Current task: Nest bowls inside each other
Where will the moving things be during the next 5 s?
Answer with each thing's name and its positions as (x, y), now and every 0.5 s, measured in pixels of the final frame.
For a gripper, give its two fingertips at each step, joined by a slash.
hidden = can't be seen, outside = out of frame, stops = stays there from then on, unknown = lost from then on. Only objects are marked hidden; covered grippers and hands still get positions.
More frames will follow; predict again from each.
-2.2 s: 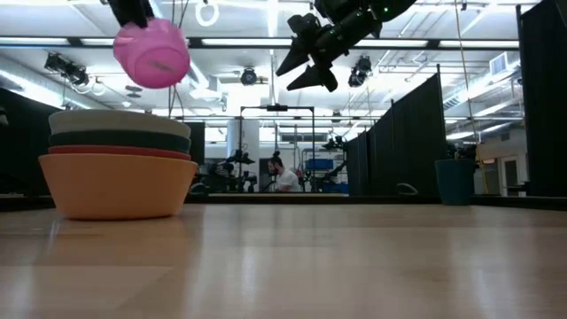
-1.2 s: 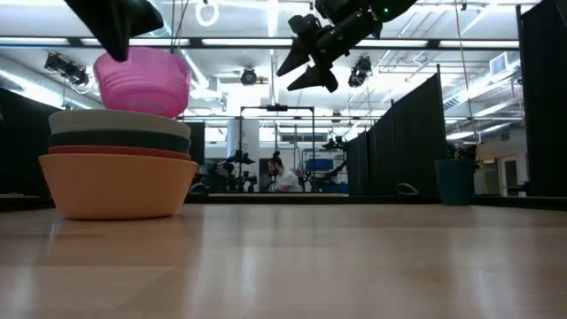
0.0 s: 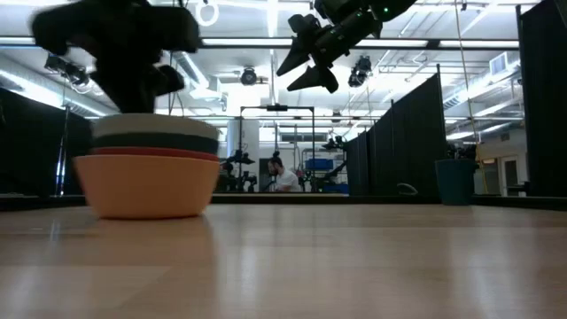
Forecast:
orange bowl: (147, 186) (203, 186) (260, 187) (304, 187) (298, 187) (291, 187) (281, 187) stops
red bowl: (154, 176) (207, 177) (260, 178) (301, 179) (294, 179) (287, 179) (279, 178) stops
dark teal bowl: (155, 163) (207, 164) (259, 165) (300, 166) (293, 166) (286, 166) (279, 167) stops
beige bowl: (155, 146) (207, 148) (259, 150) (299, 152) (292, 152) (286, 152) (278, 152) stops
robot's left gripper: (152, 134)/(152, 134) (228, 144)/(228, 144) (278, 141)/(278, 141) (286, 148)/(286, 148) (282, 150)/(280, 149) (274, 153)/(269, 151) (278, 150)/(273, 147) (298, 117)/(296, 112) (289, 67)/(290, 59) (274, 31)/(276, 20) (249, 17)/(251, 5)
robot's right gripper: (278, 76)/(288, 90) (279, 77)/(289, 90) (280, 77)/(289, 91) (279, 76)/(289, 91) (279, 76)/(289, 90) (279, 76)/(289, 90) (279, 75)/(289, 90) (283, 71)/(293, 85) (303, 59)/(312, 72) (307, 49)/(315, 63) (293, 18)/(295, 33)

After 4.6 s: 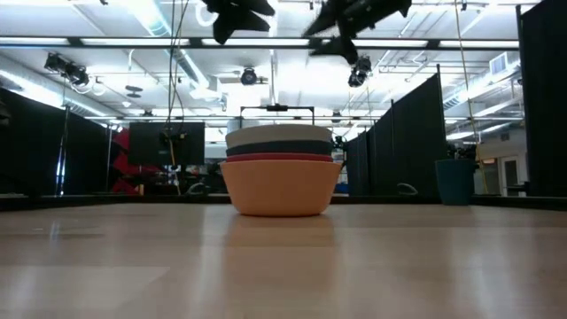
robot's left gripper: (271, 29)/(273, 17) (243, 15)/(245, 3) (235, 13)/(236, 0) (232, 8)/outside (230, 9)/outside stops
robot's right gripper: (303, 43)/(310, 57) (291, 10)/(292, 26) (282, 0)/(283, 10) (303, 33)/(304, 34) (360, 36)/(363, 36) (393, 82)/(407, 80) (423, 126)/(440, 122) (427, 145)/(443, 140) (434, 160)/(449, 154) (435, 171)/(446, 166) (434, 170)/(434, 170)

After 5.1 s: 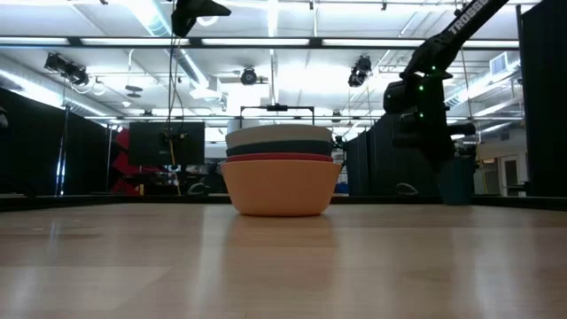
dark teal cup: (455, 182) (407, 126) (393, 88) (398, 90) (400, 112) (403, 133) (400, 145) (396, 155) (393, 162) (391, 165) (390, 174)
robot's left gripper: (230, 12)/outside (232, 8)/outside (232, 10)/outside (233, 8)/outside (232, 7)/outside (228, 4)/outside stops
robot's right gripper: (427, 164)/(428, 164) (399, 127)/(399, 127) (372, 62)/(372, 62) (400, 60)/(400, 60) (402, 90)/(402, 90) (398, 112)/(398, 112) (399, 108)/(399, 108) (397, 130)/(397, 130) (393, 138)/(393, 138) (391, 143)/(391, 143) (388, 149)/(387, 149)

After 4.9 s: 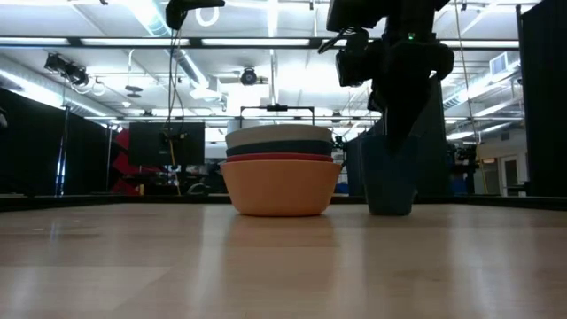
robot's left gripper: (224, 2)/outside (224, 3)/outside (224, 3)/outside (224, 2)/outside outside outside outside outside (199, 45)/(199, 45) (204, 17)/(204, 17) (169, 6)/(169, 6)
robot's right gripper: (389, 151)/(389, 151) (382, 140)/(381, 141) (374, 125)/(372, 130) (347, 85)/(349, 94) (337, 6)/(339, 11) outside outside outside (391, 15)/(391, 15) (394, 17)/(394, 17) (415, 15)/(415, 15)

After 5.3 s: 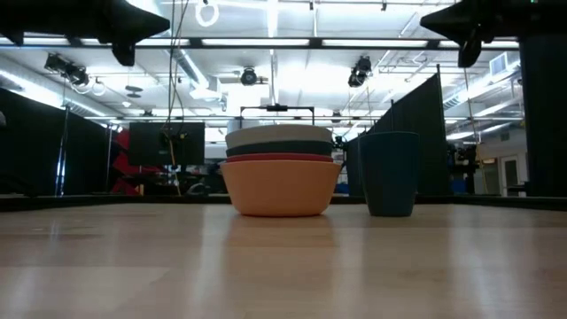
robot's left gripper: (172, 21)/(172, 21) (174, 52)/(174, 52) (172, 81)/(172, 81) (164, 119)/(164, 119) (163, 124)/(163, 124) (166, 119)/(166, 119) stops
robot's right gripper: (421, 21)/(421, 21) (429, 39)/(429, 39) (428, 65)/(428, 65) (427, 92)/(427, 92) (427, 99)/(427, 99) (427, 100)/(427, 100) (428, 110)/(428, 110) (428, 115)/(428, 115) stops

